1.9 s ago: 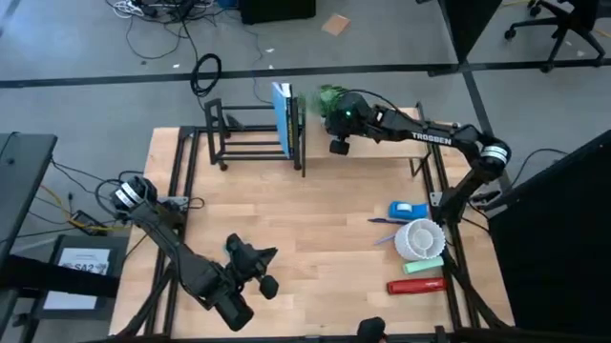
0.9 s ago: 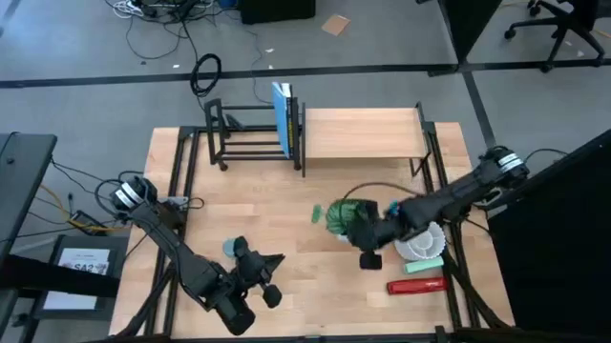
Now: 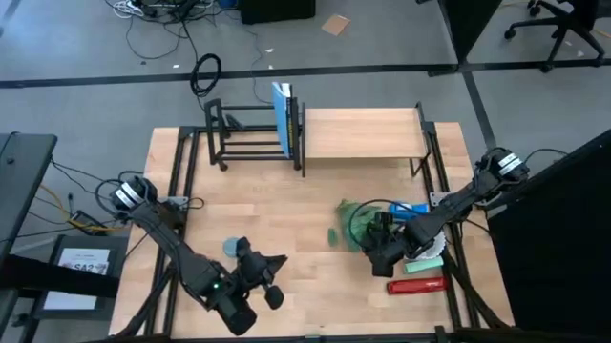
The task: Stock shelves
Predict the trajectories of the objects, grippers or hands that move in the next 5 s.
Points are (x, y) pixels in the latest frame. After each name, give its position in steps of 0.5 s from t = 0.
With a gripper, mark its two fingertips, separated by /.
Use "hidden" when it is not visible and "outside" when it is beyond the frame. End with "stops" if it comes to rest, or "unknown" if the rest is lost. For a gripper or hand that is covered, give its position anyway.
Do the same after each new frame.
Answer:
blue and grey book: (282, 119) (282, 119) (282, 119) (282, 119) (281, 118) (283, 109) (295, 120) (312, 225) (311, 264) (307, 261) (299, 255)
left gripper: (286, 255)/(288, 258) (293, 244)/(298, 249) (318, 150)/(320, 155) (289, 133)/(298, 136) (278, 125)/(286, 127) (281, 120)/(285, 122) (290, 133)/(293, 136) (305, 220)/(307, 225) (302, 252)/(303, 258) (288, 245)/(288, 250) (276, 236)/(277, 240)
right gripper: (358, 221)/(350, 237) (375, 227)/(367, 247) (380, 256)/(381, 280) (376, 261)/(375, 283) (374, 263)/(373, 284) (373, 264)/(372, 285) (373, 264)/(372, 285) (372, 267)/(372, 288) (370, 273)/(370, 293) stops

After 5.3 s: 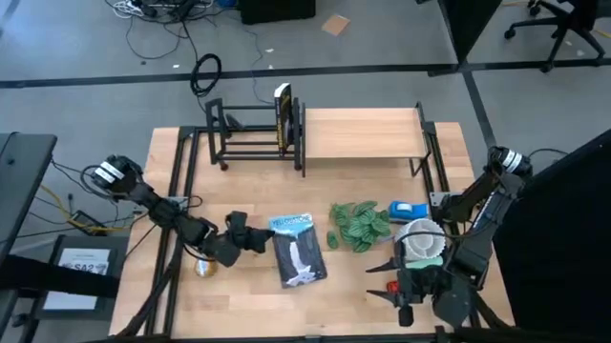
black Outsiders book: (284, 119) (284, 119) (284, 119) (285, 117) (289, 107) (294, 96) (300, 114) (305, 248) (310, 267) (301, 263) (304, 256)
left gripper: (274, 232)/(275, 235) (281, 209)/(285, 214) (280, 167)/(290, 171) (279, 132)/(294, 134) (283, 122)/(295, 124) (286, 111)/(296, 115) (290, 129)/(296, 134) (287, 262)/(289, 268) (302, 275)/(303, 281) (293, 272)/(294, 278) (296, 263)/(297, 269)
right gripper: (366, 272)/(366, 291) (365, 272)/(366, 292) (363, 270)/(363, 289) (361, 268)/(361, 287) (361, 268)/(361, 287) (361, 268)/(361, 287) (362, 270)/(363, 289) (371, 286)/(373, 304) (374, 294)/(377, 313) stops

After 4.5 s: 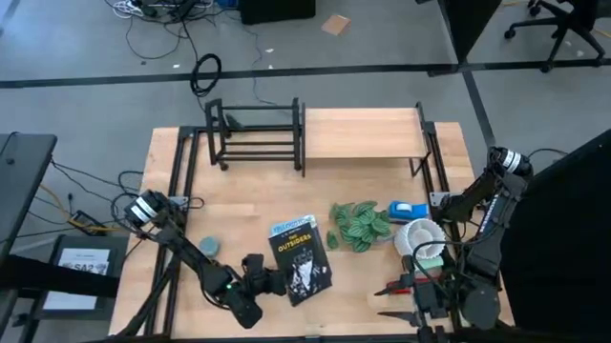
left gripper: (293, 272)/(294, 278) (296, 263)/(297, 269) (290, 252)/(292, 259) (278, 239)/(283, 246) (254, 193)/(259, 201) (230, 163)/(233, 170) (219, 168)/(221, 175) (224, 177)/(225, 185) (232, 187)/(233, 194) stops
right gripper: (374, 294)/(377, 313) (374, 294)/(377, 313) (383, 285)/(389, 303) (397, 269)/(408, 286) (415, 214)/(422, 231) (422, 182)/(426, 195) (408, 195)/(412, 203) (391, 191)/(394, 199) (378, 179)/(380, 186) (379, 169)/(380, 175) (382, 180)/(384, 186)

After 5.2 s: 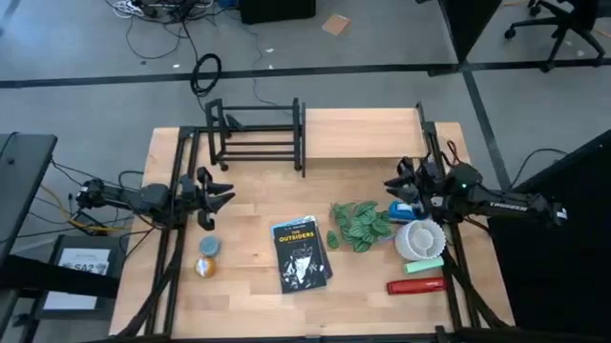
left gripper: (234, 186)/(236, 193) (234, 186)/(236, 193) (234, 186)/(236, 193) (234, 182)/(236, 189) (233, 172)/(236, 179) (231, 167)/(235, 174) stops

